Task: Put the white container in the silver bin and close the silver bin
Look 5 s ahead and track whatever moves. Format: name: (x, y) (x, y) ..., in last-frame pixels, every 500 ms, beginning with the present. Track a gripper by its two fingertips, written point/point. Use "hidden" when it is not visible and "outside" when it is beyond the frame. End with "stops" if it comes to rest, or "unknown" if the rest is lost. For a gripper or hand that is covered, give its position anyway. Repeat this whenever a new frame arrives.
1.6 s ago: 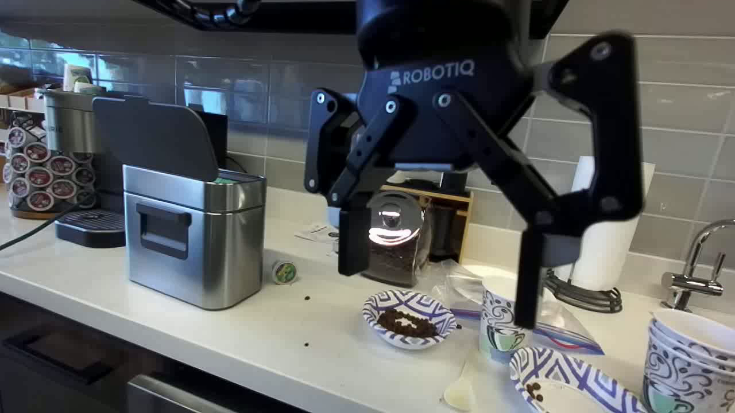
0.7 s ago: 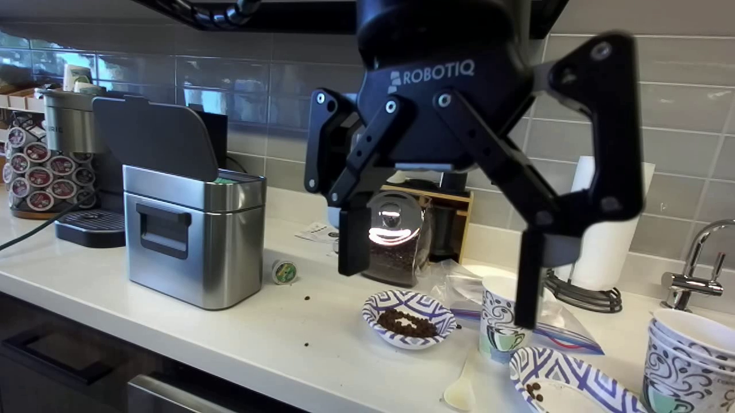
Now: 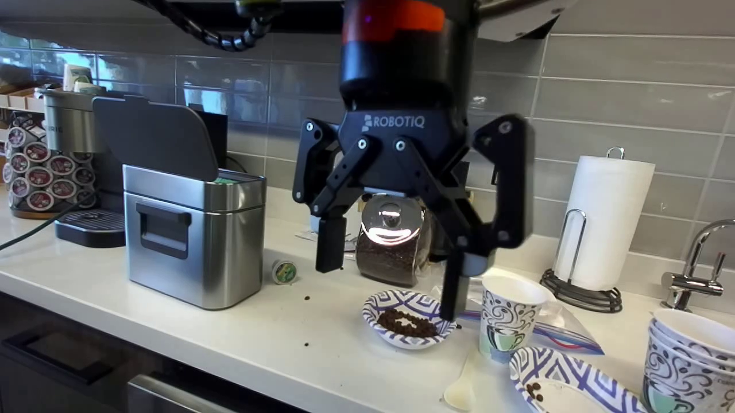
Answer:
gripper: (447, 315)/(333, 272) (398, 278)/(329, 237) (360, 255)/(317, 212) (366, 256)/(325, 214) (339, 258)/(318, 222) (330, 259)/(317, 226) (319, 256)/(309, 225) (306, 260)/(298, 231) (298, 265)/(290, 237) (292, 269)/(282, 242) (290, 277)/(279, 252)

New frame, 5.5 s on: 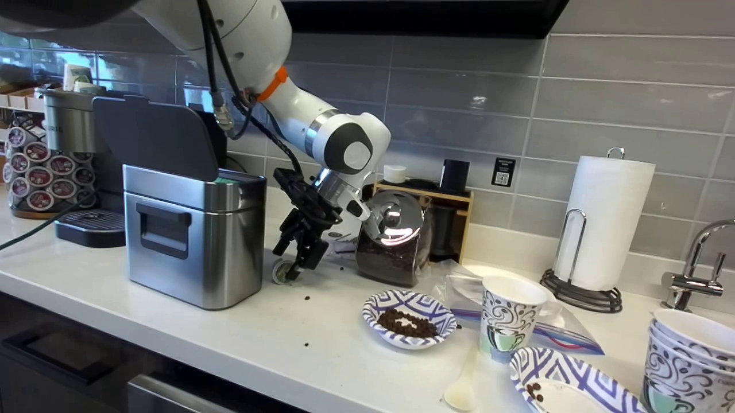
white coffee pod: (284, 272) (284, 272) (286, 273) (288, 270) (290, 257) (302, 234) (307, 207) (291, 179) (264, 158) (246, 161) (232, 178)
gripper: (289, 278)/(278, 255) (288, 279)/(277, 258) (285, 276)/(278, 263) (284, 276)/(278, 264) (291, 260)/(285, 250) (301, 239)/(294, 229) (308, 211)/(298, 201) (296, 184)/(286, 171) (259, 162)/(250, 145) (247, 157)/(238, 138) (238, 159)/(228, 134)

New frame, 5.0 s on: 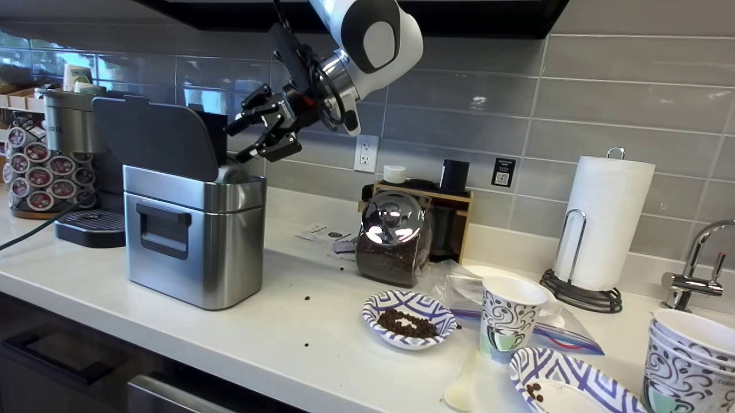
gripper: (238, 159)/(228, 134) (244, 161)/(229, 123) (259, 157)/(241, 116) (254, 146)/(221, 101) (243, 136)/(202, 90) (232, 112)/(185, 68) (190, 57)/(125, 23) (206, 37)/(141, 27) (187, 42)/(137, 34) (172, 56)/(124, 45) (159, 81)/(106, 67)

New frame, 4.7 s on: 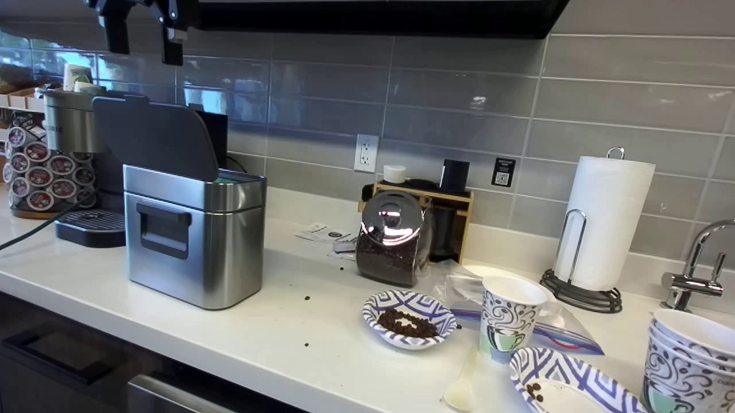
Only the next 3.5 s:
gray lid of silver bin: (156, 138) (156, 138) (156, 138) (157, 138) (162, 137) (173, 148) (184, 159) (194, 170)
gripper: (171, 64)/(121, 53) (157, 87)/(101, 73) (171, 106)/(111, 93) (206, 113)/(148, 103) (226, 123)/(169, 114) (244, 128)/(189, 120) (251, 134)/(198, 126) (241, 114)/(189, 98)

